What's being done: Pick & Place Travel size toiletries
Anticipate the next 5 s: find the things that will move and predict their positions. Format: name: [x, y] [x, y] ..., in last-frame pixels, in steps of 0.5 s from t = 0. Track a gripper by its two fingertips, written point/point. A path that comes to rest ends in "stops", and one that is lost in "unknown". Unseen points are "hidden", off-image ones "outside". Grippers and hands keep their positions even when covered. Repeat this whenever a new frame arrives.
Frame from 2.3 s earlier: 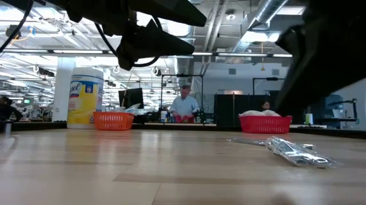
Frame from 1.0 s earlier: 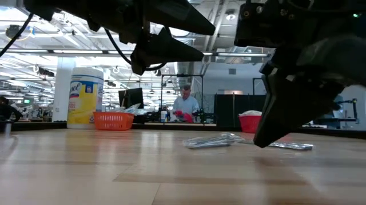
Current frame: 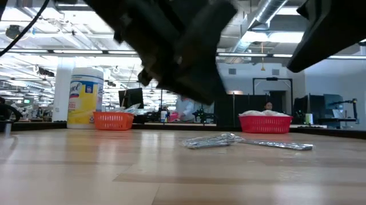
plastic-wrapped nail clipper: [213, 141] [213, 141] [213, 141] [213, 140] [213, 140] [211, 138] [209, 135] [210, 124] [206, 100] [201, 72] [197, 47]
robot's left gripper: [213, 101]/[228, 100] [204, 127]/[227, 131] [206, 139]/[226, 145] [211, 144]/[224, 148] [215, 148]/[219, 149] [214, 143]/[218, 144] [216, 137]/[219, 138] [220, 118]/[220, 118] [218, 89]/[218, 89] [215, 75]/[216, 75] [214, 67]/[214, 67]
robot's right gripper: [287, 72]/[287, 72] [288, 73]/[288, 73] [289, 73]/[289, 73] [289, 73]/[289, 73] [289, 73]/[289, 73] [290, 74]/[290, 74] [293, 77]/[293, 77] [303, 74]/[303, 74] [298, 50]/[298, 50] [299, 41]/[299, 41] [308, 8]/[308, 8]

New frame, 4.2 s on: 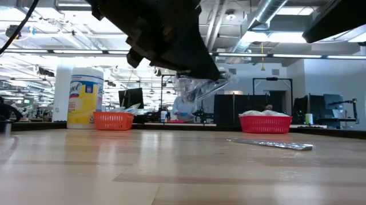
plastic-wrapped nail clipper: [204, 87] [200, 62] [196, 37] hidden hidden hidden hidden hidden hidden hidden hidden
robot's left gripper: [216, 77]/[216, 77] [215, 74]/[216, 74] [208, 38]/[208, 38] [200, 11]/[200, 11] outside outside outside outside outside outside outside
robot's right gripper: [299, 43]/[299, 43] [302, 22]/[302, 22] outside outside outside outside outside outside outside outside outside

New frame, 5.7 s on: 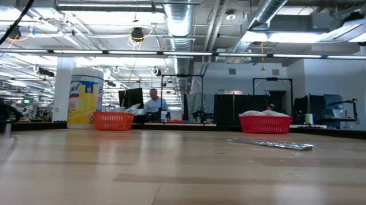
plastic-wrapped nail clipper: hidden hidden hidden hidden hidden hidden hidden [339, 3] [352, 3] hidden hidden
robot's right gripper: outside outside outside outside outside outside [309, 1]/[309, 1] [361, 8]/[361, 8] outside outside outside

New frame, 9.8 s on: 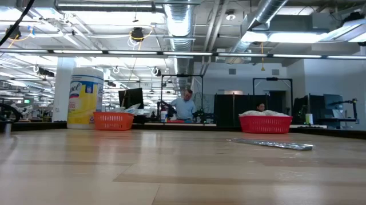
robot's right gripper: outside outside outside outside outside outside outside outside outside outside [306, 2]/[306, 3]

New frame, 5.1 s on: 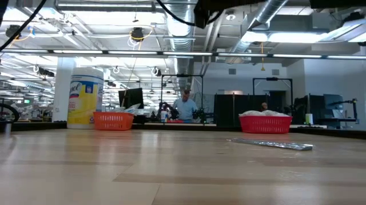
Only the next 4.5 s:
flat wrapped metal nail file: [271, 144] [271, 144] [271, 144] [271, 144] [271, 144] [261, 143] [244, 141] [228, 139] [209, 139] [191, 140]
robot's left gripper: outside [272, 41]/[272, 41] [270, 56]/[270, 56] [267, 89]/[267, 89] [267, 98]/[267, 98] [263, 126]/[264, 126] [238, 141]/[238, 141] [206, 149]/[206, 149] [183, 114]/[183, 113] [178, 111]/[179, 111]
robot's right gripper: [309, 4]/[309, 5] outside outside outside outside outside outside outside [350, 6]/[350, 6] [275, 47]/[275, 47]

